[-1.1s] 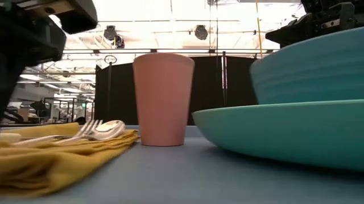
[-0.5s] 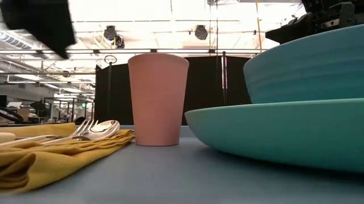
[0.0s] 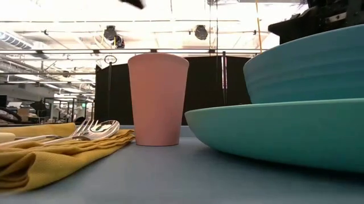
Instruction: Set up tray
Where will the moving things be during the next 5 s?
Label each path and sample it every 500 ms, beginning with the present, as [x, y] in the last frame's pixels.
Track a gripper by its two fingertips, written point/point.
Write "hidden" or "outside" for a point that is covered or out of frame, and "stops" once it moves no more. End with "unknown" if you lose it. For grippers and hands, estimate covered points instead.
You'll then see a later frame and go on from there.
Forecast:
robot's left gripper: [142, 12]/[142, 12] outside [120, 25]/[120, 25] [99, 27]/[99, 27] [98, 43]/[98, 43] [93, 44]/[93, 44] [91, 52]/[91, 52] [85, 50]/[85, 50] [90, 67]/[90, 67] [89, 72]/[89, 72] [90, 72]/[89, 71]
robot's right gripper: [268, 34]/[268, 34] [274, 24]/[274, 24] [275, 25]/[275, 25] [272, 38]/[272, 38] [274, 48]/[274, 48] [280, 48]/[280, 48] [282, 53]/[282, 53] [287, 52]/[287, 52] [286, 61]/[286, 61] [285, 57]/[285, 57] [285, 58]/[285, 58]

